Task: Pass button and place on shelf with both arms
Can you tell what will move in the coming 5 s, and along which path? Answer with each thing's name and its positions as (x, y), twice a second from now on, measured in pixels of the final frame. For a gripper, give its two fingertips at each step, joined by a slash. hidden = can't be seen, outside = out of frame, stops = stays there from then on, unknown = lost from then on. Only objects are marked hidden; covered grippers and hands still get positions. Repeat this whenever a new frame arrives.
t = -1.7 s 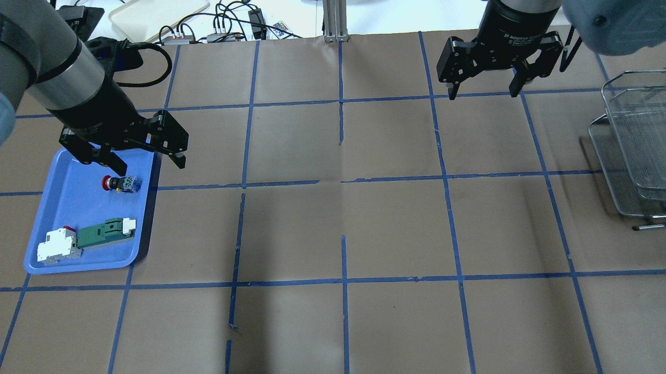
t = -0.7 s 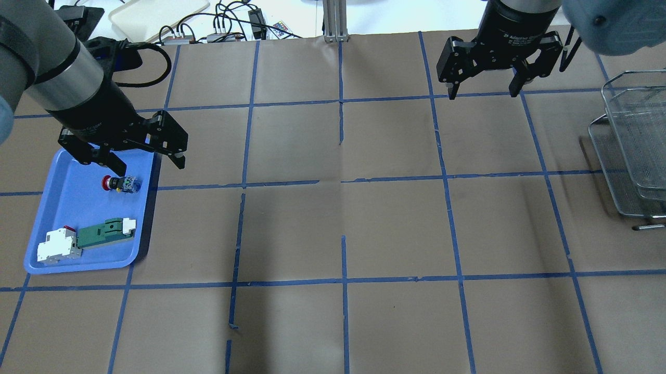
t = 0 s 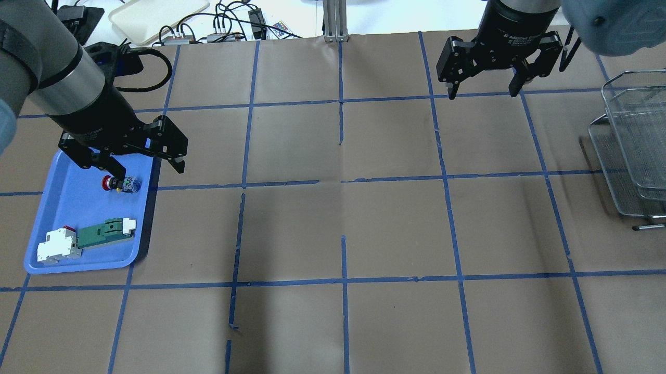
robot's left gripper: (128, 176)/(182, 169) (127, 178)/(180, 171) (94, 164)/(143, 149) (38, 161)/(77, 130) (48, 179)/(67, 141) (80, 182)/(88, 147) (101, 187)/(105, 155) (106, 194)/(109, 162) (108, 198)/(113, 166) (111, 198)/(116, 169) (113, 189)/(115, 175)

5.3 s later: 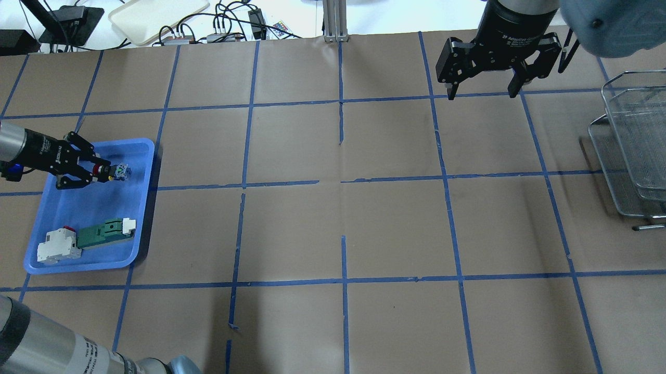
red push button: (111, 171) (152, 125) (240, 105) (300, 106) (344, 100) (373, 100) (388, 102) (397, 101) stops
robot's left gripper: (108, 178)/(110, 164) (146, 131)/(148, 117) (231, 115)/(231, 99) (290, 118)/(289, 101) (332, 113)/(330, 95) (362, 113)/(358, 95) (374, 116)/(370, 97) (384, 116)/(380, 97) stops
robot's right gripper: (453, 96)/(509, 94) (452, 91)/(508, 87) (440, 94)/(489, 81) (435, 105)/(463, 72) (442, 122)/(443, 79) (445, 128)/(434, 83) (431, 120)/(422, 74) (414, 119)/(409, 74) (411, 127)/(406, 82) (407, 126)/(402, 84) (401, 120)/(397, 93)

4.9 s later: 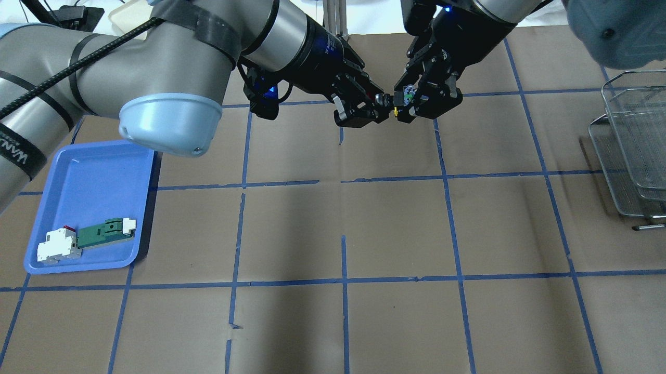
red push button: (396, 100) (393, 99) (392, 99) (389, 100) (426, 87) (528, 76) (625, 87) (660, 112) (663, 124) stops
robot's left gripper: (385, 117)/(380, 97) (385, 118)/(380, 97) (384, 118)/(379, 96) (379, 121)/(369, 76) (284, 97)/(282, 49) (163, 137)/(189, 97) (128, 151)/(177, 128) (129, 154)/(184, 141) (121, 156)/(178, 151) (120, 159)/(175, 157) (122, 159)/(177, 156)
robot's right gripper: (402, 121)/(399, 92) (399, 117)/(394, 96) (398, 117)/(393, 96) (398, 117)/(393, 96) (431, 102)/(425, 82) (530, 77)/(526, 58) (645, 94)/(640, 76) outside outside outside (518, 103)/(521, 61)

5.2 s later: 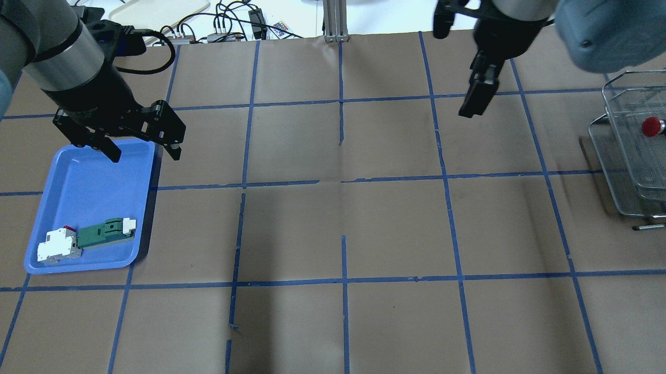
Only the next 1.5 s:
robot's right gripper: (466, 114)/(477, 71) (440, 108)/(477, 74) (470, 101)/(522, 86) (476, 100)/(532, 92)

